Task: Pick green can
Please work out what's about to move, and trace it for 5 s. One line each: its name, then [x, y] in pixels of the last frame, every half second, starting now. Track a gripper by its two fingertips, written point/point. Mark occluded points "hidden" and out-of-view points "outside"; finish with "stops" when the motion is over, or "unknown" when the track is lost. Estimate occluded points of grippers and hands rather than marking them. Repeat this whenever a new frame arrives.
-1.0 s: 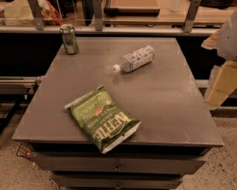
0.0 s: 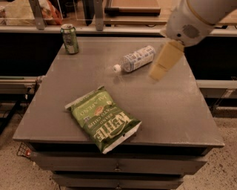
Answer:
green can: [69, 39] [69, 39] [69, 39] [69, 39] [69, 39] [69, 39] [69, 39] [70, 39] [72, 37] [72, 35] [74, 23]
robot gripper: [152, 81]/[161, 33] [125, 69]/[136, 33] [98, 58]/[111, 33] [78, 55]/[92, 35] [65, 53]/[77, 36] [57, 48]/[69, 33] [53, 45]/[66, 31] [58, 44]/[67, 32] [66, 43]/[69, 36] [66, 42]/[69, 34] [69, 32]/[71, 24]

